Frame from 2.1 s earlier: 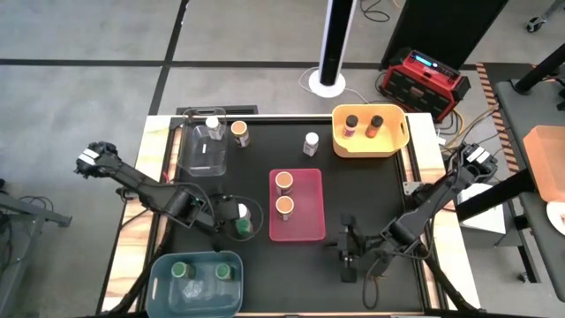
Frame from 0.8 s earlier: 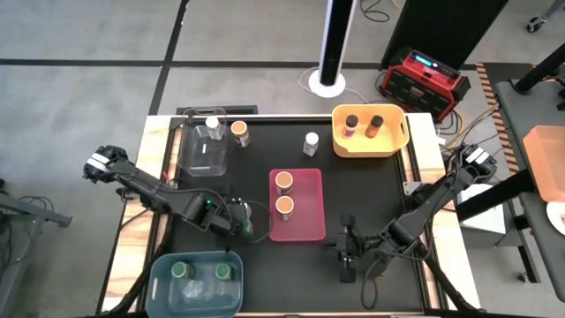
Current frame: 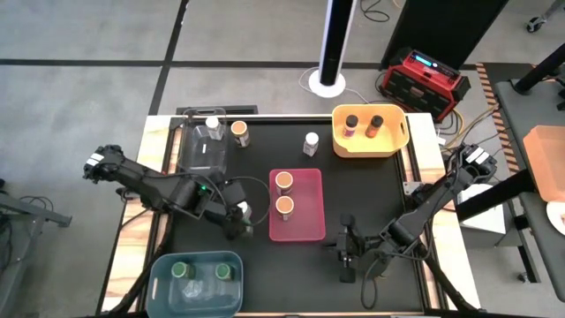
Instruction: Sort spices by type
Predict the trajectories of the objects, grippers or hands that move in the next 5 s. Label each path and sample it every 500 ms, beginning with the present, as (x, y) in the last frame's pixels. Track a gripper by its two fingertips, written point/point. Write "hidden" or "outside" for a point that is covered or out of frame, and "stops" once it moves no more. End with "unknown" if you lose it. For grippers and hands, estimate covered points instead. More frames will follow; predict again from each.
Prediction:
white-capped spice bottle: (243, 215) (243, 215) hidden hidden hidden hidden hidden hidden hidden hidden (245, 196)
left gripper: (238, 228)/(249, 210) (238, 226)/(251, 209) (239, 226)/(251, 209) (240, 226)/(251, 210) (241, 226)/(252, 211) (242, 225)/(251, 211) (243, 224)/(250, 212) (243, 223)/(250, 212) (243, 223)/(250, 212) (243, 213)/(251, 202) (228, 183)/(236, 173)

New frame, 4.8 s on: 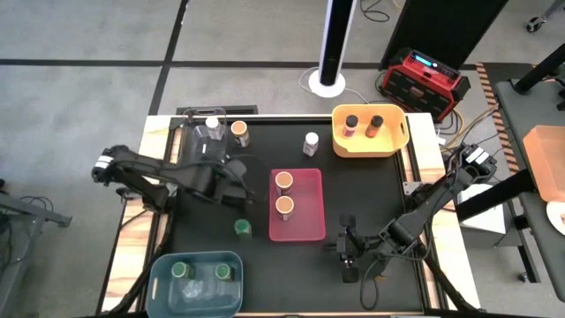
white-capped spice bottle: (245, 196) hidden (207, 144) (208, 143) (210, 146) stops
left gripper: (244, 202)/(252, 192) (205, 155)/(213, 144) (206, 148)/(214, 137) (207, 147)/(216, 137) (210, 150)/(218, 140) (212, 153)/(221, 144) (212, 154)/(221, 144) (211, 154)/(220, 145) (211, 154)/(221, 144) (211, 154)/(222, 142) (209, 155)/(224, 140)

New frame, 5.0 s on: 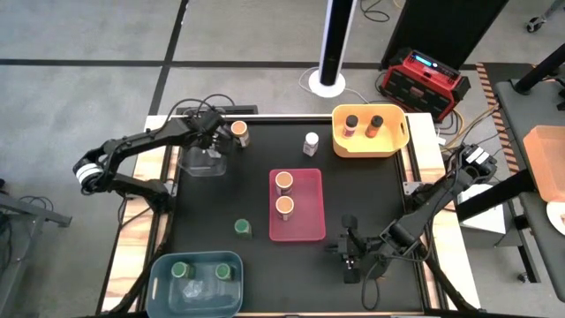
left gripper: (209, 155)/(224, 140) (208, 155)/(224, 139) (208, 151)/(224, 136) (208, 147)/(224, 132) (208, 144)/(224, 130) (210, 142)/(225, 128) (211, 140)/(226, 127) (208, 151)/(217, 142) (202, 171)/(203, 167) (193, 179)/(191, 176) (187, 169)/(185, 166)
right gripper: (324, 249)/(324, 246) (324, 249)/(324, 246) (324, 249)/(324, 246) (324, 249)/(324, 246) (324, 249)/(324, 246) (324, 249)/(324, 246) (324, 249)/(324, 246) (320, 237)/(320, 235) (313, 217)/(314, 215) (308, 200)/(308, 198) (305, 188)/(306, 185)

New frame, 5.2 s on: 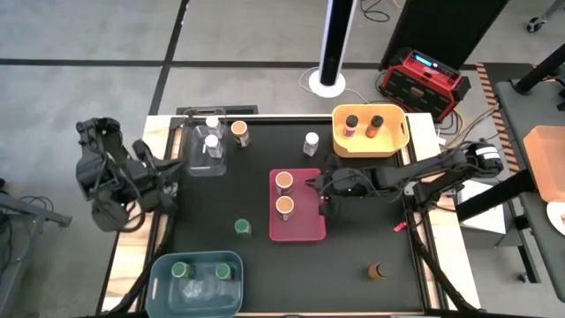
left gripper: (185, 163)/(184, 160) (191, 166)/(189, 163) (193, 168)/(192, 164) (194, 169)/(192, 165) (197, 174)/(195, 170) (203, 186)/(202, 182) (231, 233)/(232, 228) (261, 253)/(262, 250) (246, 222)/(246, 218) (217, 166)/(217, 162) (191, 137)/(190, 134)
right gripper: (305, 184)/(305, 181) (305, 185)/(306, 182) (303, 191)/(304, 188) (301, 190)/(302, 187) (301, 194)/(302, 191) (302, 186)/(303, 184) (309, 164)/(311, 162) (314, 168)/(316, 164) (310, 161)/(312, 156) (304, 154)/(305, 141) (297, 154)/(297, 138)

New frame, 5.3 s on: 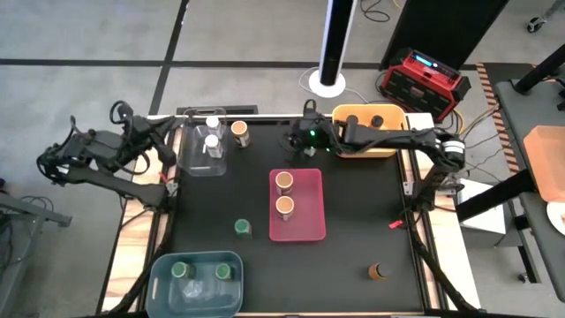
left gripper: (176, 120)/(173, 117) (179, 137)/(177, 134) (189, 153)/(187, 150) (196, 156)/(193, 153) (197, 156)/(195, 153) (199, 156)/(197, 153) (205, 159)/(203, 156) (213, 172)/(212, 168) (215, 199)/(214, 196) (212, 206)/(211, 203) (213, 206)/(212, 202)
right gripper: (292, 155)/(292, 135) (292, 161)/(293, 140) (300, 162)/(301, 141) (318, 165)/(320, 144) (338, 184)/(339, 163) (346, 216)/(344, 195) (338, 229)/(335, 212) (313, 226)/(312, 216) (273, 220)/(274, 215) (259, 221)/(259, 205) (245, 234)/(244, 209)

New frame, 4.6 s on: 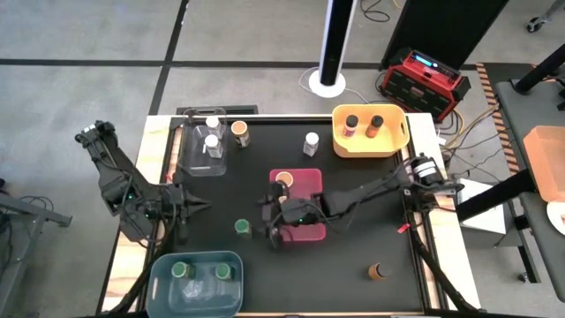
green-capped spice bottle: (244, 230) (244, 230) (243, 229) (243, 229) (243, 228) (251, 233) (267, 265) (260, 285) (233, 286) (225, 289) (229, 292)
left gripper: (212, 206)/(211, 203) (213, 206)/(212, 202) (214, 207)/(213, 203) (215, 208)/(214, 204) (217, 210)/(216, 207) (222, 218)/(221, 215) (231, 256)/(227, 232) (221, 269)/(222, 233) (197, 254)/(209, 221) (189, 254)/(198, 224) (190, 263)/(190, 238)
right gripper: (257, 222)/(257, 202) (242, 237)/(241, 211) (241, 238)/(240, 214) (240, 238)/(239, 218) (240, 236)/(239, 221) (247, 240)/(248, 225) (261, 272)/(263, 257) (253, 292)/(255, 277) (228, 294)/(229, 278) (220, 297)/(220, 281) (224, 300)/(224, 284)

